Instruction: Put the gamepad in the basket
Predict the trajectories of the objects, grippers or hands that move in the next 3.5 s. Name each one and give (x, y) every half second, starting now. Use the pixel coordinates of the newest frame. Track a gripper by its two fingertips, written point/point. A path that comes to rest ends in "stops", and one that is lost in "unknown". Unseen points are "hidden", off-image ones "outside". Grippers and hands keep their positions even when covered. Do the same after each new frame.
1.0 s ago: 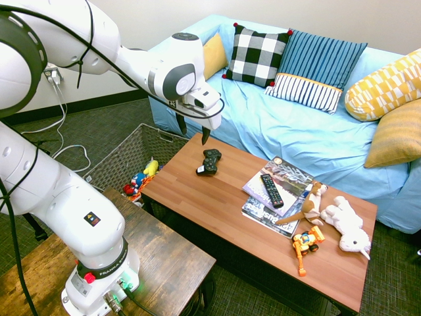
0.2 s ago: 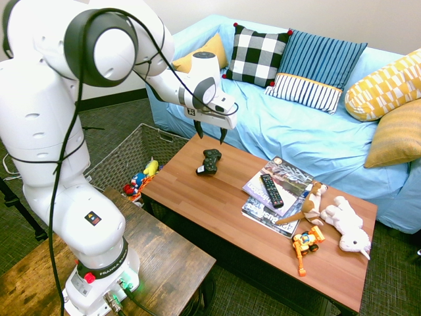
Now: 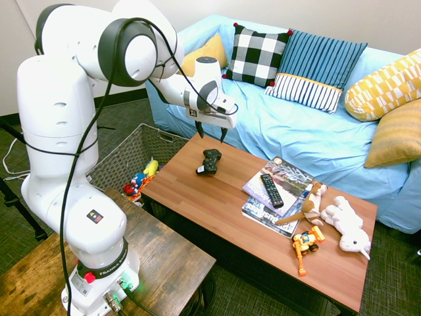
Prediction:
black gamepad: (209, 162) (209, 162) (209, 162) (208, 161) (207, 160) (193, 136) (152, 133) (144, 155)
robot gripper: (202, 138)/(221, 143) (199, 148)/(217, 152) (199, 160)/(215, 165) (202, 162)/(214, 167) (203, 163)/(214, 167) (188, 138)/(198, 142) (147, 134)/(158, 137) (141, 157)/(150, 159)

